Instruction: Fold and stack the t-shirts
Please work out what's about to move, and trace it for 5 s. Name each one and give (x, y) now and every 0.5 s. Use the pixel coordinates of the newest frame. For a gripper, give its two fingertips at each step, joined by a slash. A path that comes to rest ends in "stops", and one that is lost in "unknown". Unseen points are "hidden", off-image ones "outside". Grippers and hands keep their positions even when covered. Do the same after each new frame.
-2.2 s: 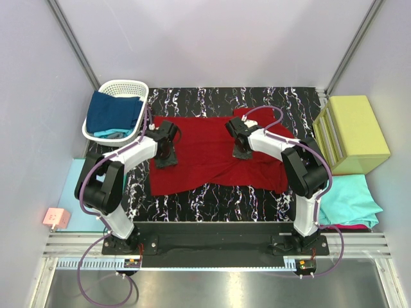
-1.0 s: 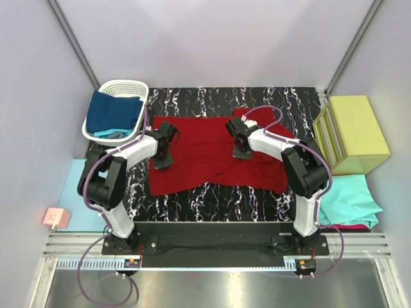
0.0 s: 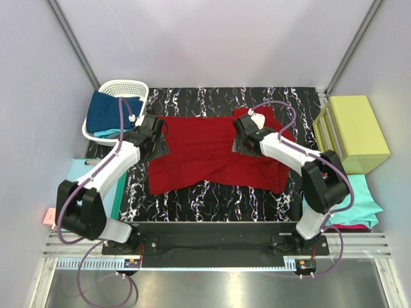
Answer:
red t-shirt: (222, 151) (222, 151) (222, 151) (222, 151) (222, 152) (223, 152) (225, 157) (228, 163) stops
left gripper: (152, 160)/(167, 153) (159, 174)/(175, 170) (160, 178)/(176, 174) (161, 180)/(177, 176) (161, 180)/(177, 177) (161, 180)/(176, 176) (159, 175)/(174, 173) (156, 167)/(172, 164) (155, 169)/(172, 166) (154, 175)/(171, 172) (156, 180)/(166, 178)
right gripper: (235, 151)/(252, 156) (243, 171)/(258, 175) (241, 171)/(256, 174) (239, 175)/(253, 177) (241, 180)/(254, 182) (243, 183)/(256, 186) (242, 191)/(256, 194) (244, 200)/(257, 202) (229, 176)/(243, 179) (230, 166)/(244, 169) (232, 166)/(246, 168)

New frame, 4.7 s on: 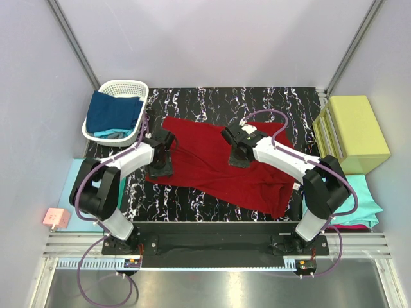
red t-shirt: (229, 163) (229, 163) (227, 165) (226, 165) (226, 165) (226, 165) (226, 162) (226, 149) (226, 147) stops
left gripper: (154, 178)/(169, 175) (158, 183)/(164, 182) (160, 197)/(165, 196) (159, 171)/(172, 167) (163, 149)/(180, 145) (169, 142)/(184, 139) (176, 135)/(182, 134) (178, 126)/(182, 125) (171, 125)/(183, 120) (169, 131)/(188, 125) (164, 154)/(185, 150)
right gripper: (232, 166)/(246, 168) (232, 166)/(246, 168) (232, 166)/(246, 168) (247, 150)/(260, 154) (254, 136)/(265, 140) (254, 135)/(262, 137) (255, 131)/(259, 132) (253, 119)/(256, 120) (252, 116)/(262, 120) (245, 120)/(261, 127) (244, 147)/(261, 154)

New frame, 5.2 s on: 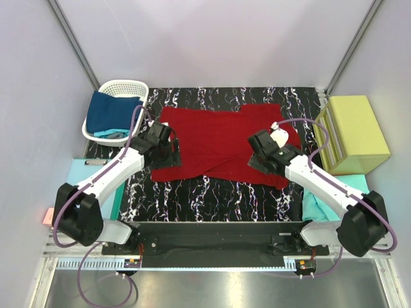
left gripper: (159, 169)/(179, 166) (159, 171)/(178, 168) (159, 172)/(178, 169) (159, 175)/(178, 172) (157, 176)/(177, 172) (155, 177)/(173, 173) (156, 179)/(172, 176) (153, 177)/(163, 175) (150, 178)/(160, 174) (154, 175)/(167, 171) (157, 173)/(174, 169)
right gripper: (250, 166)/(266, 173) (264, 172)/(278, 178) (277, 187)/(289, 192) (272, 180)/(284, 187) (268, 181)/(280, 187) (270, 181)/(281, 187) (272, 182)/(283, 187) (278, 185)/(287, 189) (284, 187)/(290, 191) stops

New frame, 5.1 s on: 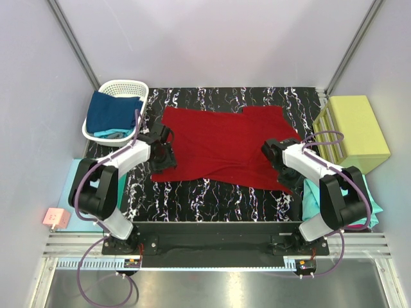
red t-shirt: (227, 148) (227, 148) (224, 150) (223, 151) (223, 151) (224, 152) (224, 154) (224, 155) (224, 157) (224, 159) (224, 161)
left gripper: (158, 173)/(175, 168) (164, 174)/(170, 172) (158, 174)/(162, 173) (151, 174)/(166, 169) (155, 171)/(177, 165) (157, 172)/(179, 166) (157, 174)/(178, 169) (157, 176)/(178, 171) (158, 175)/(179, 170) (159, 173)/(179, 168) (161, 170)/(180, 166)
right gripper: (284, 187)/(290, 191) (284, 187)/(290, 191) (283, 186)/(289, 190) (277, 179)/(290, 187) (261, 169)/(281, 179) (256, 175)/(274, 183) (252, 184)/(268, 189) (249, 193)/(262, 196) (244, 189)/(258, 191) (240, 181)/(253, 183) (235, 172)/(249, 174)

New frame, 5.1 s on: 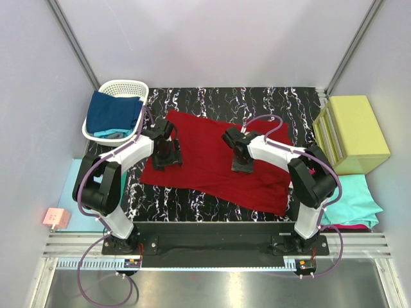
red t-shirt: (224, 161) (225, 161) (225, 161) (224, 158) (224, 154) stops
left gripper: (161, 170)/(180, 166) (161, 170)/(180, 166) (161, 173)/(180, 168) (160, 177)/(179, 173) (160, 178)/(179, 173) (161, 153)/(180, 148) (165, 118)/(183, 113) (166, 119)/(184, 113) (163, 117)/(180, 111) (158, 116)/(175, 110) (159, 121)/(176, 115)
right gripper: (234, 171)/(249, 173) (248, 170)/(263, 173) (248, 171)/(262, 174) (250, 167)/(263, 168) (251, 160)/(264, 162) (253, 132)/(268, 137) (254, 100)/(268, 107) (252, 106)/(266, 112) (253, 110)/(267, 116) (252, 117)/(266, 123) (249, 123)/(263, 128)

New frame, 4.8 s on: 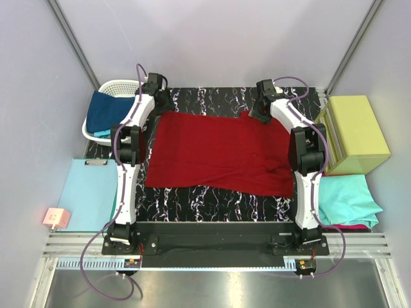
red t-shirt: (223, 153) (223, 153) (223, 153) (222, 158) (221, 165) (220, 170) stops
left gripper: (157, 117)/(174, 110) (163, 132)/(181, 127) (169, 147)/(187, 143) (168, 159)/(185, 156) (166, 171)/(183, 168) (163, 165)/(180, 162) (158, 131)/(176, 126) (154, 139)/(171, 134) (154, 139)/(171, 133) (154, 139)/(171, 133) (151, 140)/(168, 135)
right gripper: (250, 117)/(265, 123) (245, 135)/(261, 140) (240, 149)/(257, 154) (239, 153)/(255, 158) (238, 160)/(254, 166) (239, 153)/(256, 159) (243, 120)/(259, 126) (251, 121)/(265, 127) (252, 116)/(265, 121) (252, 119)/(264, 125) (257, 118)/(269, 124)

